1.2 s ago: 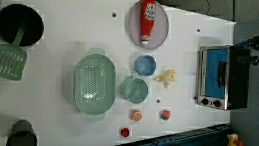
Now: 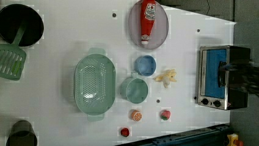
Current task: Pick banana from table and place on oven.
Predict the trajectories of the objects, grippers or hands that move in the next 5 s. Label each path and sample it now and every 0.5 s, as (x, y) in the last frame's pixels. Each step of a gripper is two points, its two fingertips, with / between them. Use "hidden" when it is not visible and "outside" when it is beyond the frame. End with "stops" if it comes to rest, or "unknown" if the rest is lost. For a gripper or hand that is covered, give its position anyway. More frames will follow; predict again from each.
peeled toy banana: (167, 77) (167, 77) (167, 77) (167, 77) (170, 75) (183, 69) (221, 61) (250, 64) (250, 73) (243, 78) (240, 75)
robot gripper: (220, 69)/(227, 82) (195, 70)/(203, 83) (171, 71)/(181, 83) (163, 76)/(170, 84) (162, 77)/(168, 83) (176, 72)/(181, 78) (214, 64)/(218, 70) (244, 64)/(246, 70) (244, 73)/(246, 79) (236, 79)/(239, 84) (240, 69)/(247, 81)

